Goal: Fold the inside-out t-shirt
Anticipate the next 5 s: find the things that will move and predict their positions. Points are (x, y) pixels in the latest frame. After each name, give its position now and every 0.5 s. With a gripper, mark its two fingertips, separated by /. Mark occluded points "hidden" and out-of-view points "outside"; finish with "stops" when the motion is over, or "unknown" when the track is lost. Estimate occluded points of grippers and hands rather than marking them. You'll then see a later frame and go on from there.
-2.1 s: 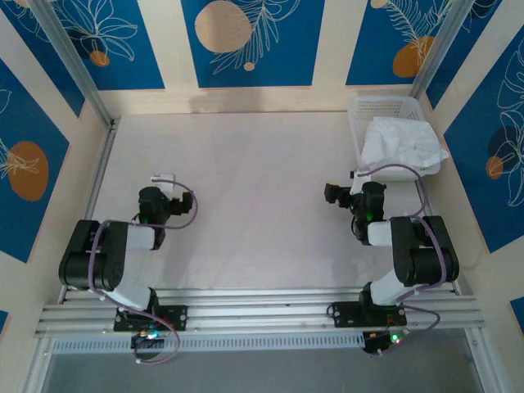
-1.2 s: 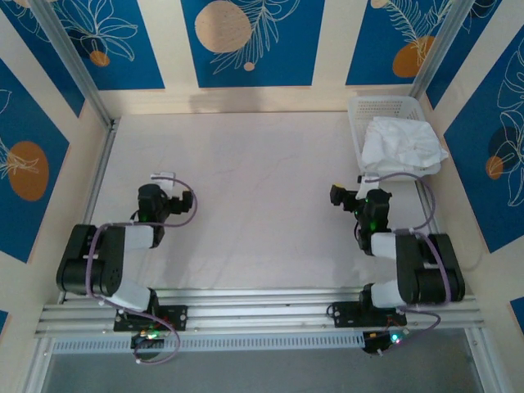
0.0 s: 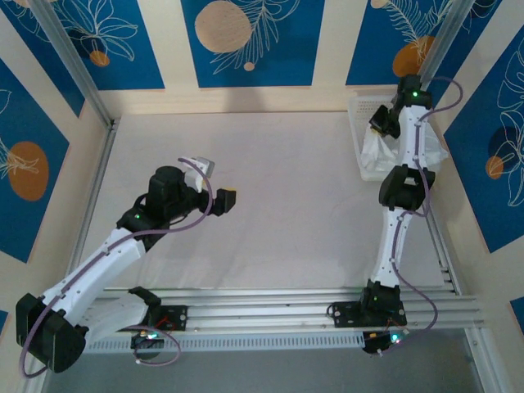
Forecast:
white t-shirt: (401, 145) (384, 133) (329, 161) (305, 221) (305, 221) (305, 221) (305, 221) (286, 197) (255, 158) (243, 157) (242, 188)
robot's left gripper: (210, 179)/(235, 191) (210, 179)/(235, 191) (214, 179)/(239, 189) (213, 182)/(238, 191) (227, 191)/(250, 191) (278, 204)/(295, 208) (307, 262)/(326, 273) (313, 244)/(313, 244) (187, 99)/(187, 99) (83, 103)/(83, 103) (139, 111)/(147, 106)
robot's right gripper: (374, 130)/(374, 130) (374, 43)/(375, 43) (312, 51)/(313, 51) (290, 126)/(313, 123) (336, 202)/(357, 212) (332, 196)/(352, 207) (327, 188)/(340, 193) (340, 178)/(341, 178) (408, 113)/(409, 113) (462, 72)/(463, 73) (361, 70)/(370, 75)

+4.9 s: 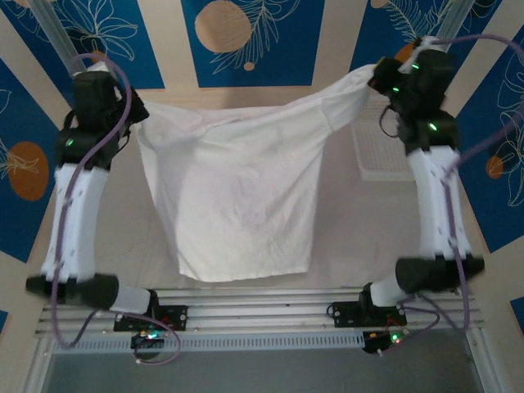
white t-shirt: (243, 181) (237, 214) stops
robot's left gripper: (131, 99)/(131, 99) (157, 111)/(182, 102) (227, 204)/(235, 236) (247, 253)/(243, 286) (244, 250)/(240, 285) (241, 250)/(238, 285) (242, 251)/(239, 286) (243, 253)/(240, 288) (244, 253)/(241, 287) (249, 256)/(248, 288) (251, 247)/(255, 273)
robot's right gripper: (384, 63)/(385, 63) (336, 69)/(363, 79) (313, 166)/(340, 173) (286, 272)/(307, 272) (270, 288)/(290, 275) (275, 281)/(286, 273) (278, 269)/(278, 269) (275, 272)/(285, 268) (280, 272)/(281, 272) (275, 259)/(275, 259) (276, 253)/(276, 253)

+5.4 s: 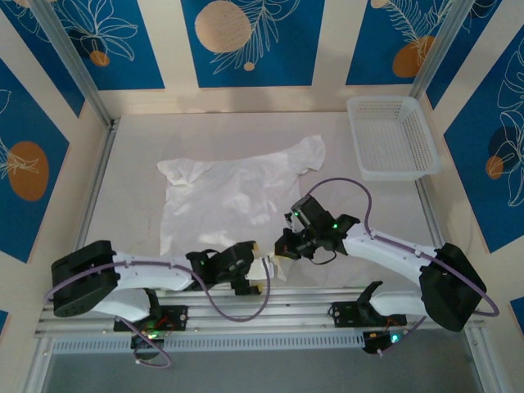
robot's left gripper: (257, 251)/(260, 282) (251, 243)/(260, 268) (247, 247)/(254, 264) (248, 248)/(256, 278) (250, 243)/(260, 268) (251, 248)/(258, 265) (253, 256)/(257, 267) (250, 255)/(250, 256) (257, 237)/(257, 237) (253, 237)/(253, 237) (246, 230)/(264, 255)
robot's right gripper: (276, 253)/(276, 253) (277, 253)/(277, 253) (278, 254)/(278, 254) (278, 254)/(278, 254) (278, 255)/(279, 255) (279, 255)/(279, 255) (279, 255)/(279, 255) (280, 256)/(281, 257) (262, 263)/(278, 243) (266, 235)/(269, 231) (272, 234)/(272, 233)

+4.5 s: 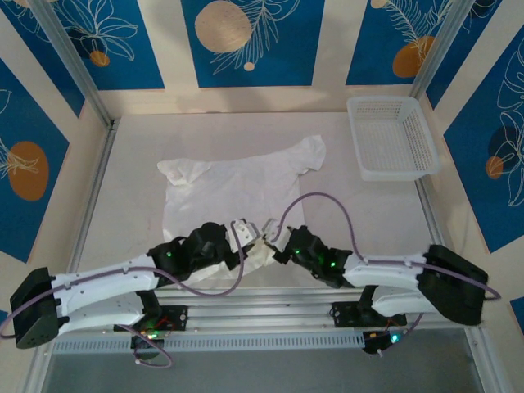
white t-shirt: (234, 210) (236, 210) (237, 209) (241, 207) (244, 205) (247, 203) (249, 202) (251, 200) (255, 197) (254, 199) (252, 201)
robot's left gripper: (253, 237)/(253, 237) (246, 229)/(263, 255) (226, 211)/(249, 230) (229, 216)/(238, 223) (242, 216)/(243, 216) (246, 201)/(246, 201) (260, 180)/(260, 180) (262, 169)/(262, 169) (275, 165)/(275, 165) (299, 165)/(299, 165) (316, 173)/(316, 173)
robot's right gripper: (267, 234)/(269, 231) (272, 234)/(272, 233) (276, 234)/(276, 233) (278, 233)/(279, 232) (263, 237)/(268, 231) (251, 209)/(251, 208) (240, 205)/(240, 205) (246, 199)/(246, 199) (245, 195)/(245, 195) (242, 207)/(243, 207) (226, 207)/(248, 208)

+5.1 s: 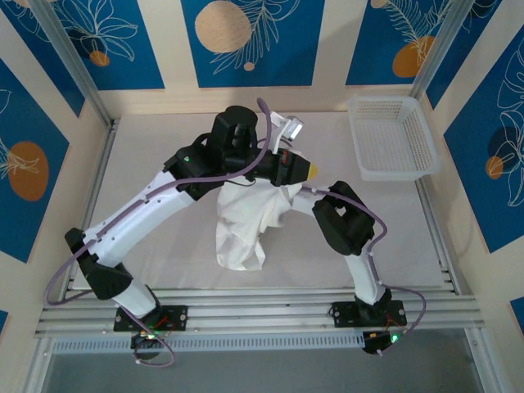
white t-shirt: (252, 201) (254, 204) (258, 218) (253, 224) (251, 222) (252, 221) (248, 218) (259, 217) (282, 217) (277, 223) (275, 219)
robot's left gripper: (316, 172)/(317, 173) (308, 169)/(308, 169) (239, 160)/(240, 160) (214, 209)/(217, 209) (236, 189)/(253, 192) (260, 190)/(260, 190) (256, 159)/(256, 159) (222, 99)/(222, 99) (237, 162)/(237, 162) (251, 173)/(251, 173) (241, 169)/(241, 169)
robot's right gripper: (225, 210)/(249, 209) (246, 215)/(251, 213) (264, 223)/(265, 223) (269, 189)/(270, 189) (273, 182)/(274, 183) (284, 183)/(287, 184) (272, 196)/(286, 193) (287, 139)/(288, 139) (285, 202)/(290, 202) (270, 191)/(282, 183) (262, 190)/(262, 189)

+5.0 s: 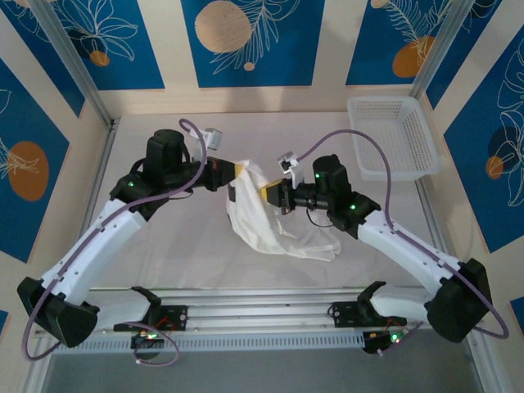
robot's left gripper: (240, 169)/(240, 169) (217, 184)/(232, 186) (248, 201)/(264, 209) (258, 185)/(258, 185) (261, 181)/(261, 181) (272, 179)/(272, 179) (255, 191)/(267, 198) (269, 211)/(283, 219) (277, 193)/(277, 193) (247, 165)/(247, 165) (248, 178)/(248, 178)
robot's right gripper: (262, 190)/(262, 189) (278, 181)/(278, 181) (267, 180)/(268, 181) (289, 185)/(289, 186) (274, 197)/(286, 188) (261, 188)/(261, 187) (292, 221)/(293, 220) (288, 221)/(289, 221) (288, 221)/(288, 221) (292, 225)/(298, 218) (246, 194)/(264, 180)

